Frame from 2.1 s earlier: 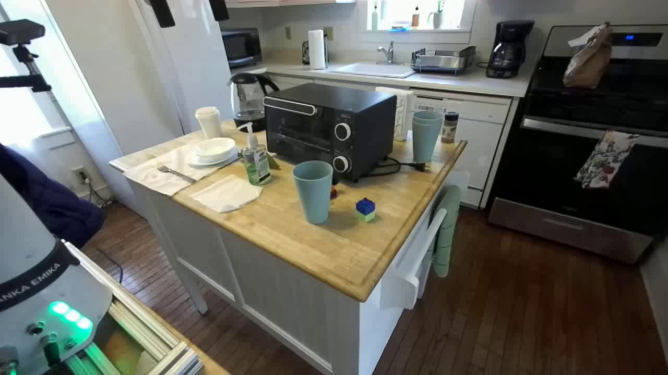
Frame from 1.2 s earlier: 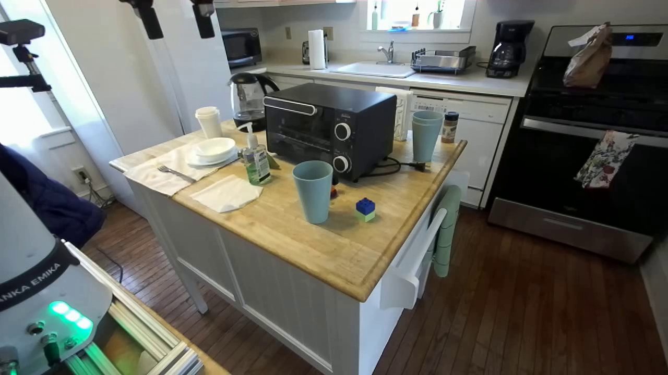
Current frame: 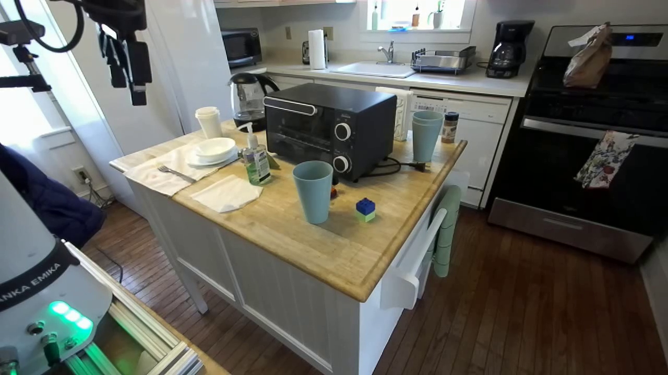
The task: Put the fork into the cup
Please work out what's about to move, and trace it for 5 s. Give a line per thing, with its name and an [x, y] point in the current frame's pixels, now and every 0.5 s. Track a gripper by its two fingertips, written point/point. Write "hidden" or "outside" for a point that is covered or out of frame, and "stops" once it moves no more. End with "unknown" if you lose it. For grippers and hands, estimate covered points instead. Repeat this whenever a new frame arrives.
gripper: [140, 104]/[123, 89] [141, 106]/[124, 90] [163, 136]/[155, 115] [178, 148]/[178, 124] [171, 168]/[177, 146] [170, 174]/[176, 153] [159, 175]/[166, 155] [159, 177]/[170, 158] [161, 179]/[176, 162] [166, 174]/[178, 161] [168, 175]/[177, 165]

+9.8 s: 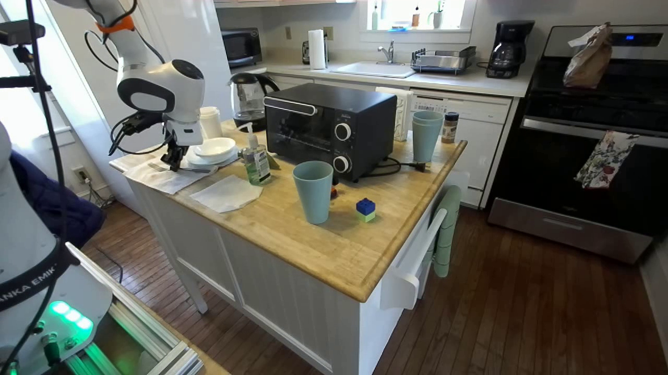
gripper: [174, 169]/[176, 168] [175, 167]/[177, 166] [175, 155]/[176, 154] [172, 155]/[174, 154] [170, 161]/[174, 157] [170, 166]/[173, 163] [167, 172]/[177, 163] [171, 169]/[177, 163] [172, 170]/[184, 157] [178, 165]/[182, 160] [176, 171]/[183, 162]

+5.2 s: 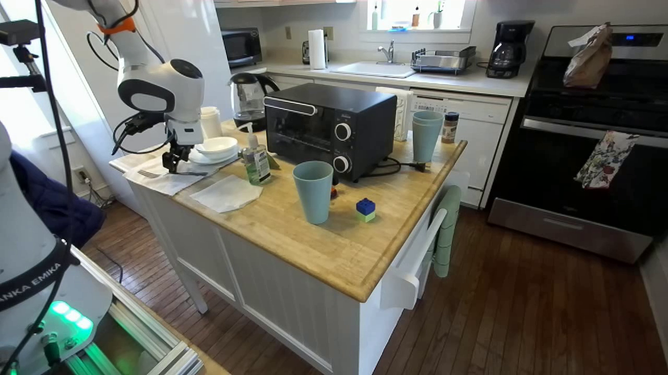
gripper: [174, 172]/[185, 160] [178, 166]/[191, 149] [177, 165]/[189, 148] [172, 169]/[181, 152] [168, 170]/[175, 155] [166, 172]/[172, 161] [164, 174]/[170, 163] [166, 175]/[169, 170] [168, 174]/[169, 173] [169, 173]/[169, 172] [171, 164]/[171, 163]

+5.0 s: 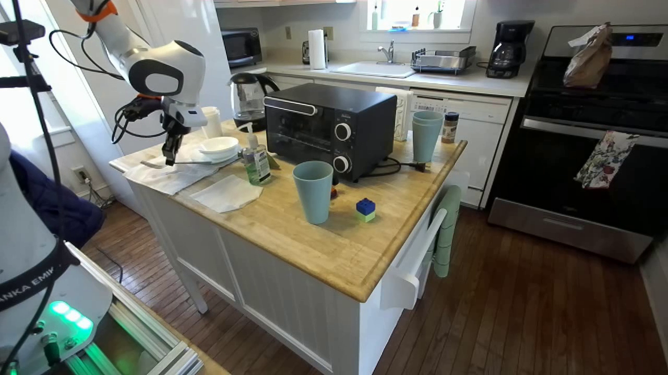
metal fork: [175, 162] [177, 160] [183, 159] [189, 159] [200, 157] [210, 154] [214, 149] [218, 145] [228, 139] [258, 126] [283, 116]
gripper: [171, 164]/[171, 163] [172, 160]/[174, 158] [180, 159]/[181, 158] [182, 159]/[184, 158] [195, 156]/[197, 155] [204, 156]/[207, 154] [209, 150]/[212, 149] [213, 145]/[216, 143] [219, 146]/[222, 145] [249, 136]/[251, 135] [276, 127]/[278, 125]

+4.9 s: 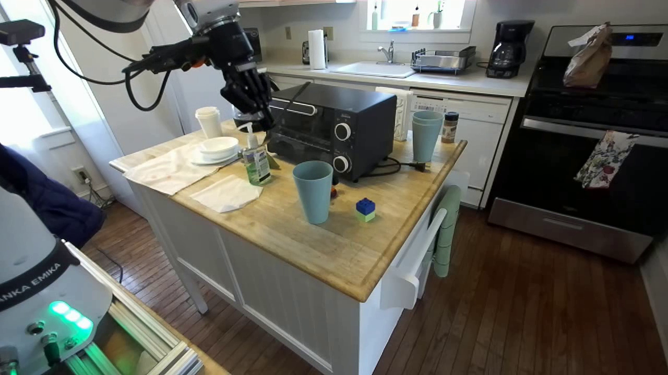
metal fork: [280, 116] [293, 116] [307, 116] [321, 125] [328, 136] [325, 149] [323, 161] [319, 172] [318, 178] stops
gripper: [270, 128]/[272, 127] [282, 127]/[284, 125] [300, 127]/[301, 126] [315, 136]/[316, 135] [322, 149]/[322, 147] [320, 162]/[321, 160] [322, 173]/[322, 171] [320, 179]/[322, 175] [318, 179]/[323, 166] [320, 177]/[324, 167] [322, 174]/[324, 168]

